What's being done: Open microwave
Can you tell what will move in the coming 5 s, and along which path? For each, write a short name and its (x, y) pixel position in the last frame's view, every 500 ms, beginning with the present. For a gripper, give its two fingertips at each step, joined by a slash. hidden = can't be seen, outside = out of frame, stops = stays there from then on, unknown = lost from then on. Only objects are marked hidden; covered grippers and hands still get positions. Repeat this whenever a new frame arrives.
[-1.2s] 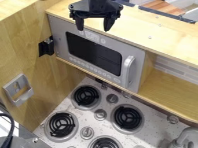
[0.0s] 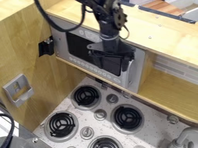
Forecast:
gray microwave door: (95, 54) (95, 54) (95, 54) (94, 55) (92, 58) (88, 62) (87, 63) (87, 63) (87, 63) (84, 64) (73, 70)
black robot gripper: (100, 68)/(124, 71) (110, 69)/(133, 74) (117, 69)/(133, 74) (117, 72)/(129, 76) (110, 78)/(121, 82) (95, 86)/(112, 91) (86, 86)/(109, 92) (92, 70)/(117, 77) (103, 49)/(129, 56) (111, 60)/(135, 67) (91, 70)/(115, 75)

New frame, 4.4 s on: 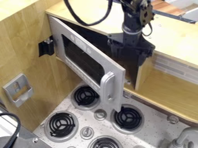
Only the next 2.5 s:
gray microwave door: (87, 63) (76, 69) (65, 74) (48, 78) (43, 79) (44, 79)
black robot gripper: (115, 58)/(140, 66) (95, 68)/(119, 74) (74, 78)/(98, 81) (50, 86)/(76, 86) (42, 82)/(68, 83) (43, 76)/(70, 77)

